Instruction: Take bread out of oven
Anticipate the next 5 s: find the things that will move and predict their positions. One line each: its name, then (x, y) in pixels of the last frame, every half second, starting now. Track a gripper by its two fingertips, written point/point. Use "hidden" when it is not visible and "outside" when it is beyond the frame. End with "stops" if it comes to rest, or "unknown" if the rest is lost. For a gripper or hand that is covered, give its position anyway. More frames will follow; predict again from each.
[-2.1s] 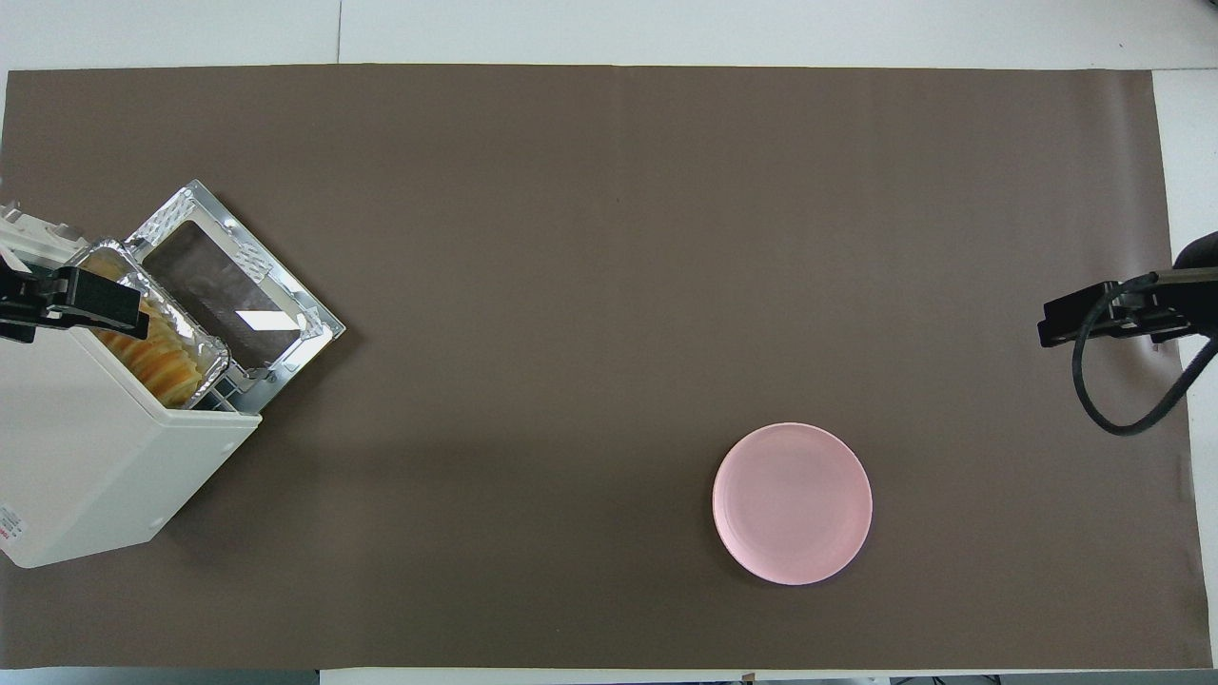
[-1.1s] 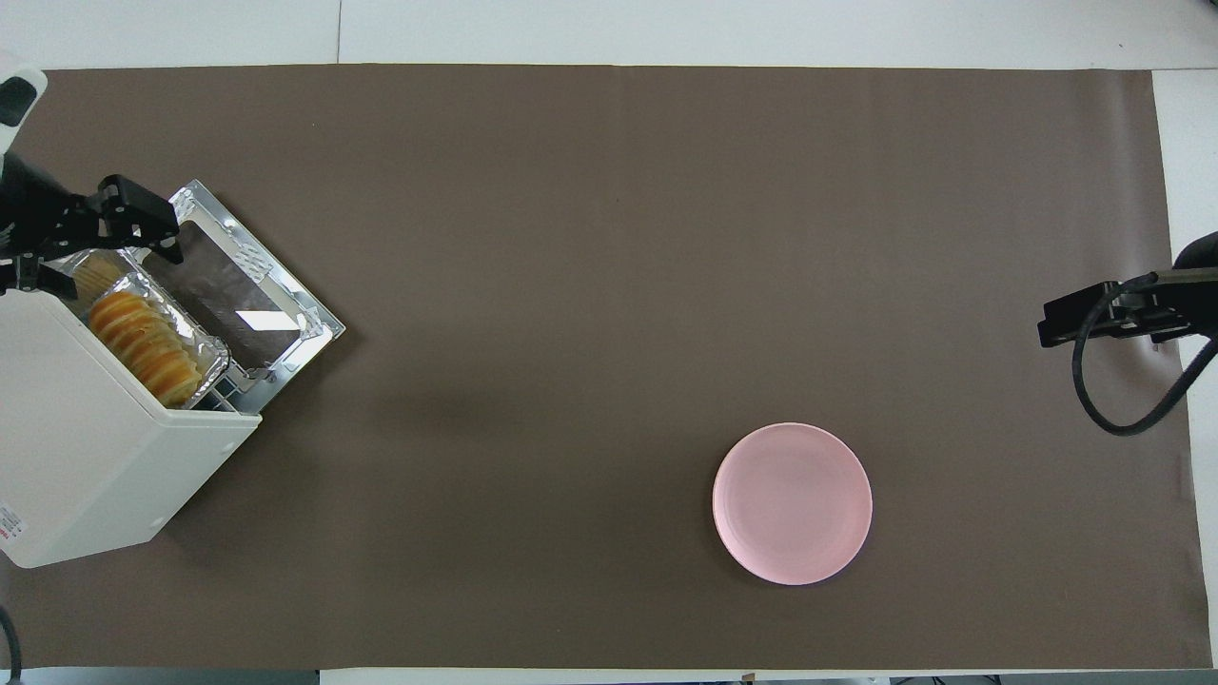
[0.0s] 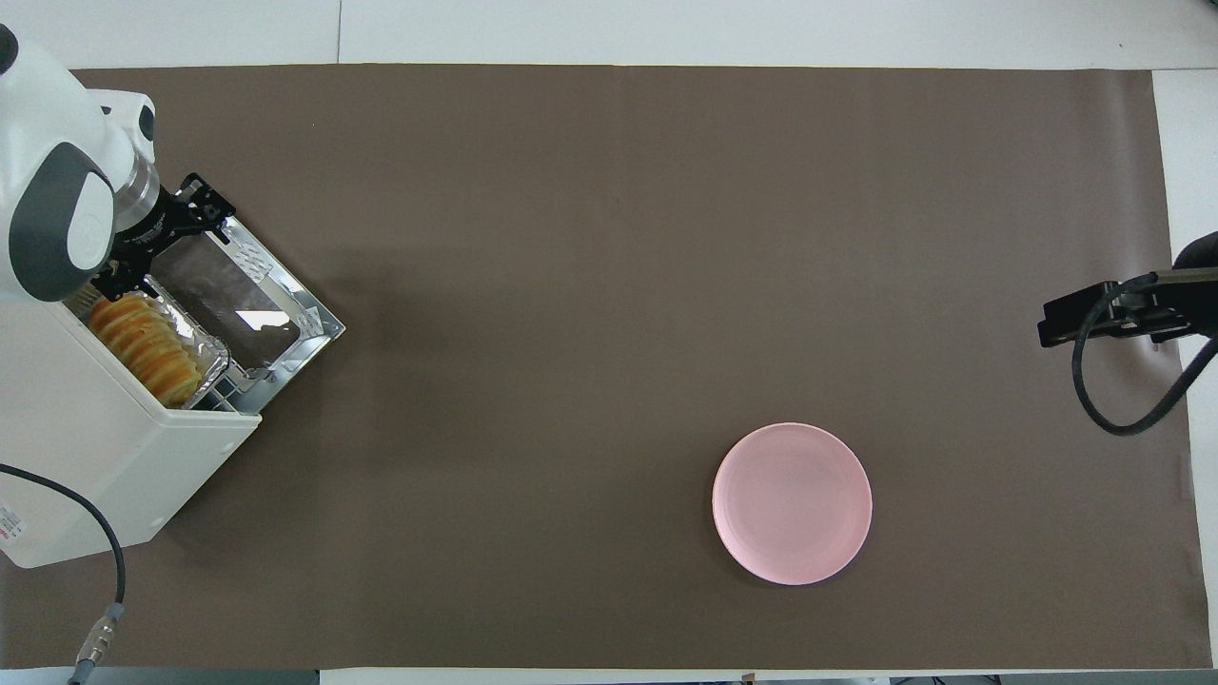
aluminium foil tray: (137, 339) (137, 339) (137, 339) (150, 320) (258, 300) (432, 287) (534, 308) (571, 331) stops
golden ridged bread loaf: (145, 348) (145, 348) (145, 348) (162, 329) (271, 308) (442, 297) (539, 318) (573, 341) stops
robot's left gripper: (213, 234)/(147, 285) (225, 258)/(163, 307) (228, 275)/(174, 320) (198, 299)/(196, 300) (270, 234)/(269, 235) (507, 284)/(505, 284) (592, 312)/(591, 313) (634, 329)/(608, 330) (595, 262)/(518, 273) (329, 240)/(234, 255) (160, 342)/(48, 350)
robot's right gripper: (1153, 329)/(1049, 333) (1153, 329)/(1049, 333) (1153, 329)/(1049, 333) (1153, 329)/(1049, 333) (1153, 329)/(1049, 333) (1153, 329)/(1049, 333) (1153, 329)/(1049, 333) (1153, 329)/(1049, 333) (1153, 329)/(1049, 333) (1174, 330)/(1069, 331) (1056, 327)/(955, 335)

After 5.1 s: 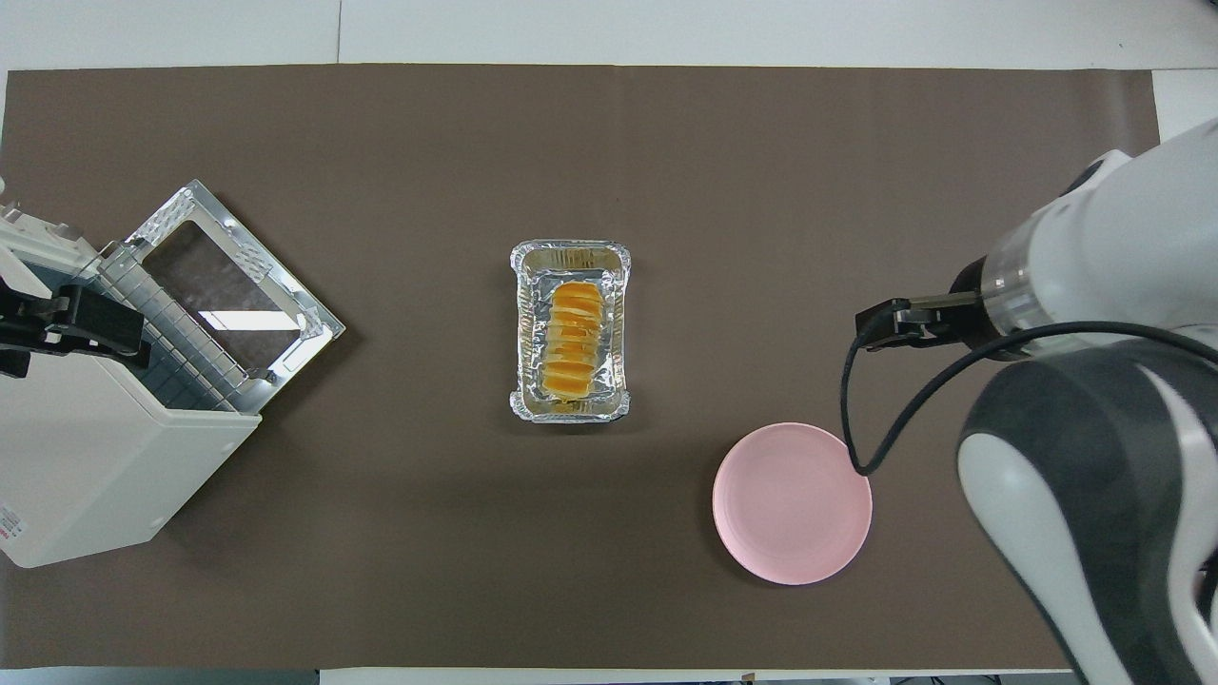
aluminium foil tray: (571, 331) (571, 331) (571, 331) (571, 331) (581, 324) (679, 285) (785, 291) (806, 307) stops
golden ridged bread loaf: (573, 341) (573, 341) (573, 341) (573, 341) (581, 334) (677, 297) (780, 303) (799, 317) stops
robot's left gripper: (136, 355)/(21, 364) (154, 373)/(39, 379) (145, 379)/(31, 388) stops
robot's right gripper: (965, 335)/(867, 339) (770, 337)/(693, 326) (685, 359)/(617, 343) (660, 370)/(613, 360) (628, 369)/(627, 368) (705, 328)/(704, 328) (848, 321)/(847, 321) (854, 341)/(850, 341) (879, 318)/(825, 314) (839, 315)/(775, 306) (833, 329)/(776, 320)

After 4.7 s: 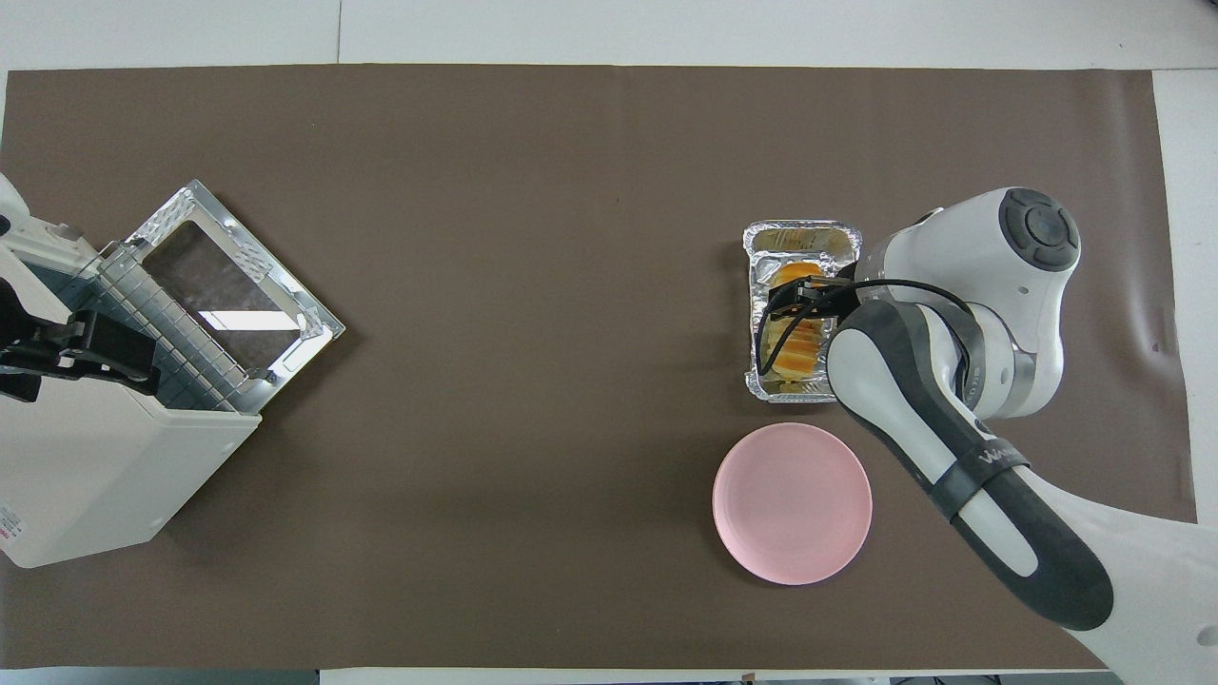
golden ridged bread loaf: (795, 320) (796, 319) (798, 316) (806, 334) (798, 458) (798, 511) stops
robot's right gripper: (837, 320)/(776, 311) (829, 333)/(777, 325) (807, 332)/(793, 330) (813, 327)/(807, 326) (807, 467)/(801, 466) (809, 533)/(803, 533) (801, 525)/(795, 524) (823, 520)/(772, 516) (951, 427)/(865, 432) (1073, 348)/(974, 355) (1113, 308)/(1013, 309)

